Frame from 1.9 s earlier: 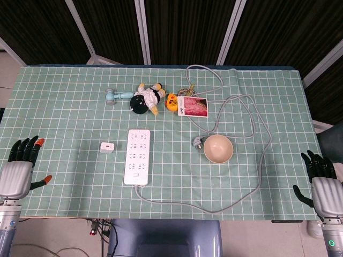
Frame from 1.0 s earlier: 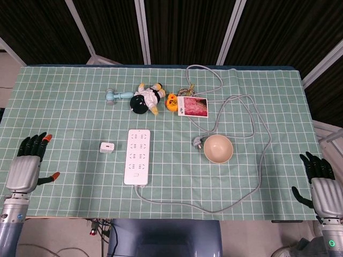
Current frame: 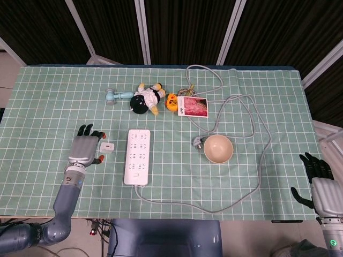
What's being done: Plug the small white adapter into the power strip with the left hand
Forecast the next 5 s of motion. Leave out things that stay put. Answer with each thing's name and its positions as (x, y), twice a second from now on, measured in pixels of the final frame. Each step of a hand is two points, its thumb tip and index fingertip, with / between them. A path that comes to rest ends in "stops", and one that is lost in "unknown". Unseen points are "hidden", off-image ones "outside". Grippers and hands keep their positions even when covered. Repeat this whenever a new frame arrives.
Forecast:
small white adapter: (107, 148) (107, 148) (107, 148) (108, 149) (117, 144) (130, 141) (138, 142) (137, 143) stops
left hand: (103, 156)/(105, 136) (108, 155)/(109, 137) (110, 156)/(112, 142) (111, 154)/(112, 143) (120, 149)/(121, 138) (134, 145)/(135, 134) (141, 146)/(143, 136) (140, 147)/(142, 137) (140, 147)/(142, 138) stops

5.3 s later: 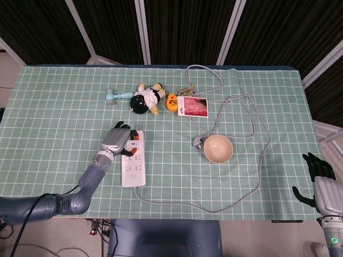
small white adapter: (133, 145) (129, 146) (126, 147) (126, 147) (126, 147) hidden hidden hidden hidden hidden hidden
left hand: (136, 149)/(137, 139) (132, 150)/(134, 140) (128, 154)/(130, 135) (132, 150)/(133, 129) (146, 135)/(141, 136) (148, 148)/(137, 150) (146, 151)/(134, 151) (144, 149)/(132, 150) (143, 149)/(130, 150) stops

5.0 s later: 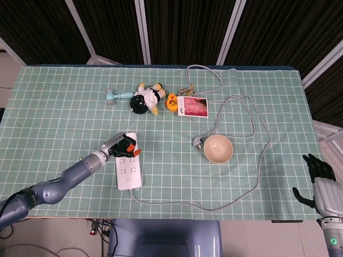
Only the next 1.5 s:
left hand: (140, 150)/(128, 150) (140, 150)/(129, 150) (139, 140)/(132, 141) (95, 159)/(89, 117)

